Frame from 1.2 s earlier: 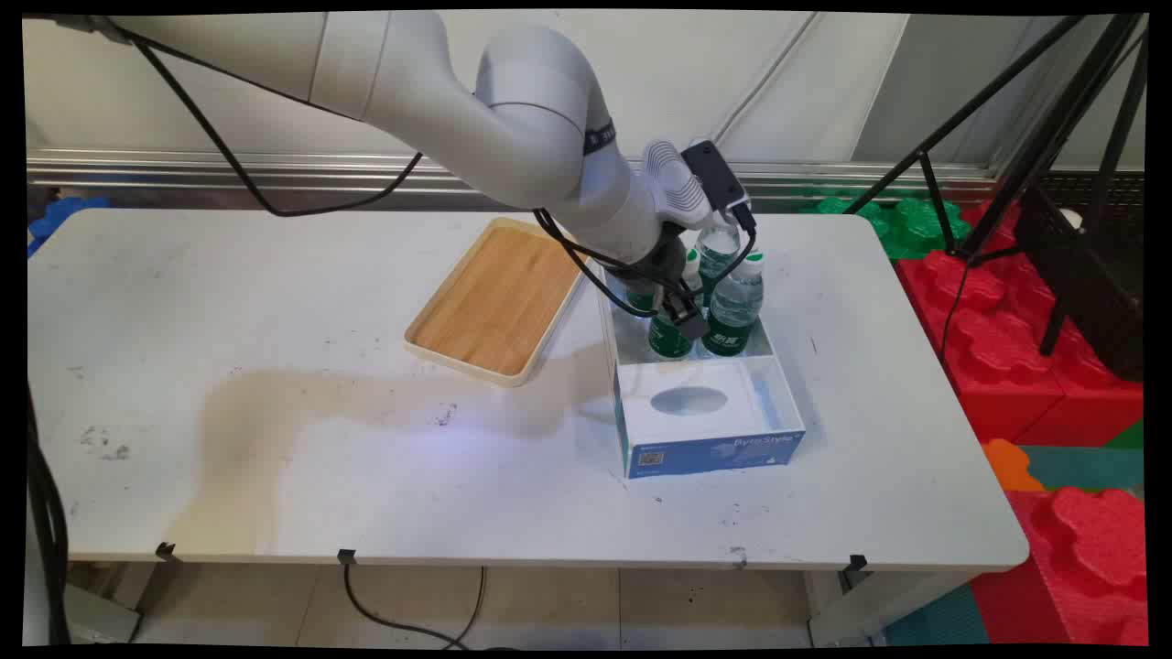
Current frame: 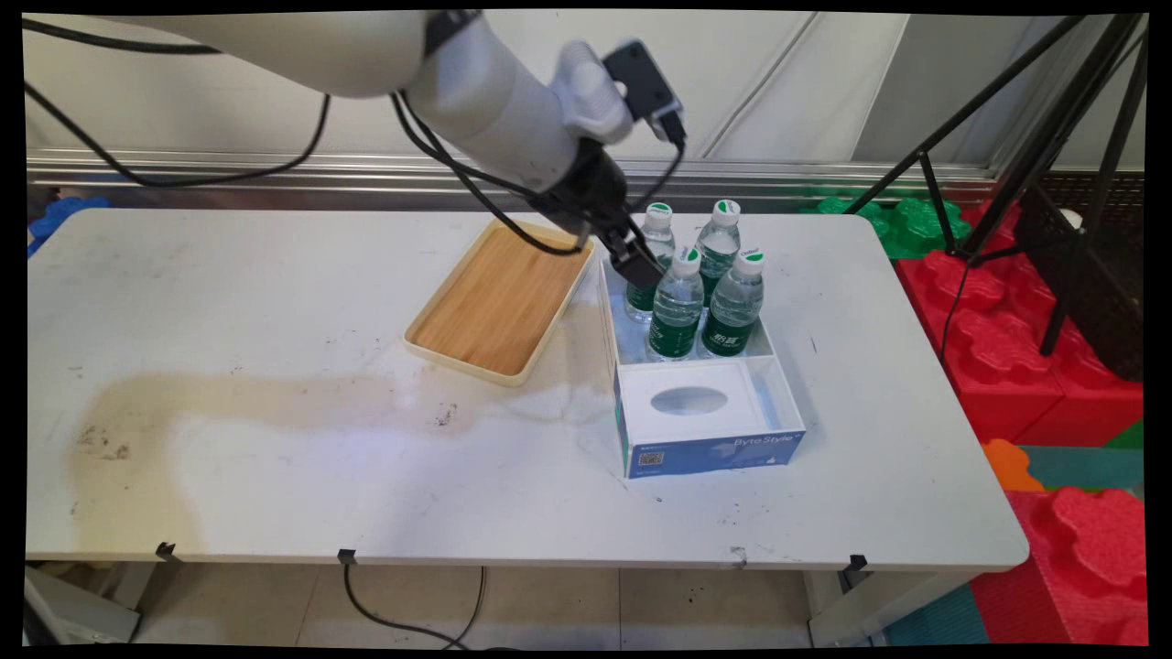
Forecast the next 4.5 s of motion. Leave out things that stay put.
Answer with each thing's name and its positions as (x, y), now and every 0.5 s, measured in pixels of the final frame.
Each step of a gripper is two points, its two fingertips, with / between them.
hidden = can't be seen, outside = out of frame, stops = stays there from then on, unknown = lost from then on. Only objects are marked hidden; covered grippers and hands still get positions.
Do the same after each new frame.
water bottle with green label: (648, 264) (648, 264) (648, 264) (648, 264) (648, 263) (644, 260) (611, 230) (572, 205) (525, 196) (524, 192)
robot gripper: (650, 282)/(659, 254) (637, 262)/(646, 236) (624, 242)/(632, 218) (649, 263)/(658, 235) (660, 274)/(668, 246) (653, 269)/(661, 245) (619, 237)/(627, 215) (579, 211)/(588, 189) (532, 203)/(542, 182) (531, 198)/(540, 178)

